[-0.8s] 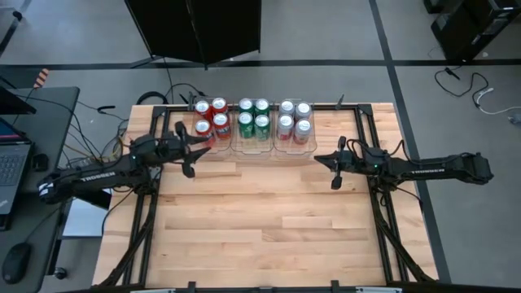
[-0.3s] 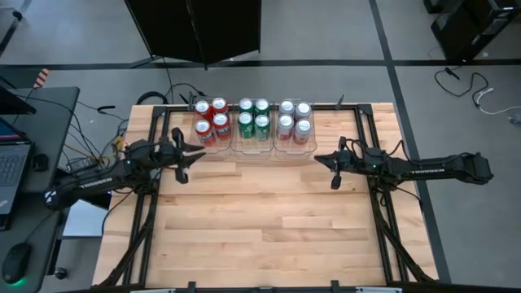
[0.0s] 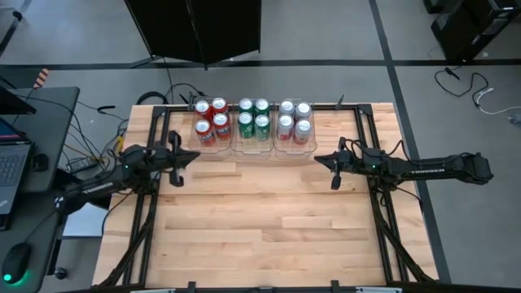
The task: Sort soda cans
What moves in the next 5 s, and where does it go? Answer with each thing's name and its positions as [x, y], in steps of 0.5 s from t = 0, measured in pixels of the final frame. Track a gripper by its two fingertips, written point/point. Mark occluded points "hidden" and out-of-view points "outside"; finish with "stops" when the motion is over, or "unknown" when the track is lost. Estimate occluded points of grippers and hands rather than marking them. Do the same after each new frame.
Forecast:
robot's left gripper: [201, 153]/[201, 154] [199, 157]/[199, 157] [201, 163]/[201, 163] [203, 166]/[203, 167] [201, 163]/[200, 163] [199, 163]/[199, 163] [202, 165]/[202, 165] stops

